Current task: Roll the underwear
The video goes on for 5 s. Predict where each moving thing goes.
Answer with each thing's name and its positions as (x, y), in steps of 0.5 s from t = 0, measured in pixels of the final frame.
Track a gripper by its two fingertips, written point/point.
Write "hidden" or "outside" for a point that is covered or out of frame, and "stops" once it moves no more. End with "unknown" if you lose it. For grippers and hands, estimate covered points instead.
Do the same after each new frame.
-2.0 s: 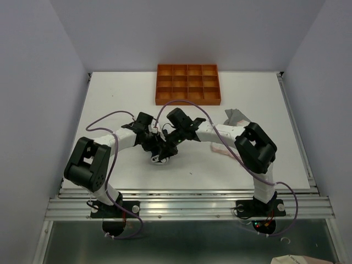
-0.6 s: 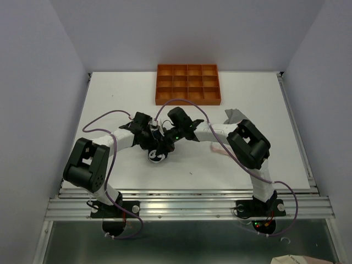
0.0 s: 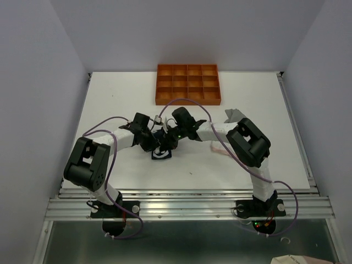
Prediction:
robot's left gripper: (159, 148)/(159, 148) (158, 149)/(158, 149) (152, 148)/(157, 144) (145, 158)/(153, 152) (144, 163)/(153, 156) (146, 159)/(153, 154) (150, 155)/(151, 155) (152, 154)/(153, 153) (157, 153)/(158, 153) stops
robot's right gripper: (159, 149)/(159, 149) (161, 148)/(161, 148) (159, 150)/(159, 150) (157, 150)/(157, 150) (156, 150)/(156, 150) (156, 150)/(156, 150) (156, 151)/(156, 149) (157, 145)/(159, 138) (173, 156)/(171, 144) (175, 173)/(169, 162) (171, 168)/(166, 158)

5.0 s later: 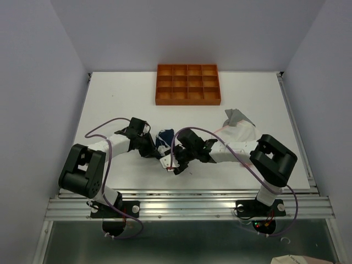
navy and white underwear: (164, 144) (166, 145) (167, 145) (169, 146) (169, 148) (170, 150) (170, 152) (172, 153) (171, 151) (172, 150) (172, 145)
robot's left gripper: (159, 155)/(160, 155) (160, 156)/(160, 155) (161, 155)/(161, 155) (159, 153)/(161, 152) (153, 152)/(158, 149) (150, 156)/(159, 151) (152, 161)/(161, 156) (159, 159)/(162, 157) (161, 156)/(161, 156) (162, 157)/(162, 157) (158, 157)/(162, 154)
robot's right gripper: (171, 168)/(166, 158) (169, 164)/(165, 155) (169, 160)/(168, 158) (168, 158)/(168, 158) (170, 167)/(170, 167) (169, 163)/(169, 163) (168, 162)/(168, 162) (169, 162)/(169, 162) (171, 159)/(171, 159) (173, 157)/(173, 157) (174, 153)/(174, 153)

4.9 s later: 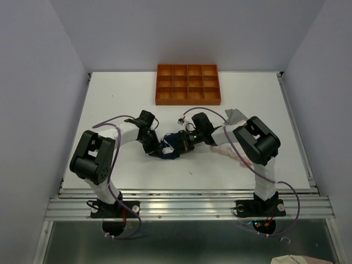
navy and white underwear: (172, 146) (172, 143) (172, 142) (172, 142) (172, 141) (172, 141) (172, 141) (173, 140) stops
robot's left gripper: (160, 156)/(162, 155) (150, 152)/(157, 148) (157, 156)/(162, 153) (158, 155)/(163, 152) (159, 152)/(165, 149) (158, 152)/(165, 149) (159, 150)/(165, 147) (160, 148)/(164, 146) stops
robot's right gripper: (174, 154)/(174, 154) (174, 151)/(174, 151) (174, 150)/(174, 150) (174, 150)/(174, 150) (174, 149)/(174, 149) (174, 150)/(174, 150) (174, 149)/(174, 149) (173, 148)/(174, 148) (174, 142)/(177, 139) (174, 152)/(175, 144) (173, 156)/(172, 145)

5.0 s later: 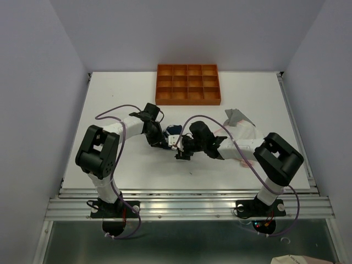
navy and white underwear: (173, 137) (173, 137) (174, 137) (174, 138) (175, 139) (176, 144) (177, 148) (179, 150) (180, 151) (180, 151) (176, 150)
robot's left gripper: (162, 147)/(165, 145) (162, 147)/(166, 145) (163, 146)/(166, 145) (163, 146)/(166, 145) (163, 147)/(167, 145) (158, 151)/(164, 149) (157, 148)/(164, 145) (159, 149)/(168, 145) (166, 154)/(175, 149) (171, 152)/(173, 151) (161, 149)/(161, 149)
robot's right gripper: (173, 157)/(173, 145) (176, 155)/(173, 146) (176, 151)/(173, 144) (176, 151)/(174, 146) (175, 150)/(175, 150) (173, 153)/(173, 153) (174, 154)/(174, 154) (177, 157)/(177, 157) (177, 157)/(177, 157) (177, 157)/(177, 157) (176, 163)/(177, 157)

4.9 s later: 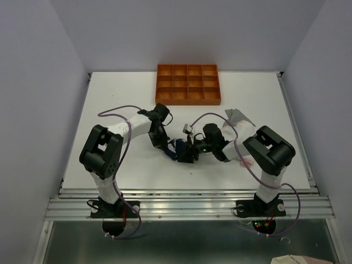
navy and white underwear: (177, 150) (173, 152) (168, 154) (164, 156) (164, 156) (164, 156) (164, 156) (162, 156) (159, 159) stops
robot's left gripper: (165, 149)/(165, 149) (155, 154)/(155, 154) (154, 157)/(154, 157) (154, 157)/(154, 157) (155, 157)/(155, 157) (155, 157)/(155, 157) (154, 157)/(154, 157) (150, 154)/(155, 152) (142, 151)/(150, 145) (145, 167)/(153, 160) (149, 160)/(155, 152)
robot's right gripper: (177, 161)/(178, 157) (171, 166)/(171, 155) (164, 170)/(164, 157) (160, 175)/(160, 162) (158, 173)/(158, 160) (158, 171)/(158, 159) (159, 166)/(159, 160) (158, 162)/(158, 162) stops

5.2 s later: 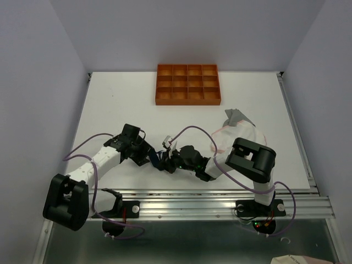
robot's left gripper: (149, 160)/(155, 153) (151, 163)/(155, 158) (154, 159)/(154, 159) (152, 158)/(152, 158) (151, 156)/(151, 156) (152, 158)/(153, 158) (152, 160)/(152, 159) stops
robot's right gripper: (156, 164)/(156, 164) (156, 165)/(156, 165) (154, 169)/(158, 162) (154, 130)/(163, 124) (170, 127)/(183, 126) (165, 159)/(176, 156) (167, 159)/(168, 159) (165, 153)/(165, 153) (163, 152)/(166, 150) (163, 147)/(170, 140) (153, 168)/(158, 159)

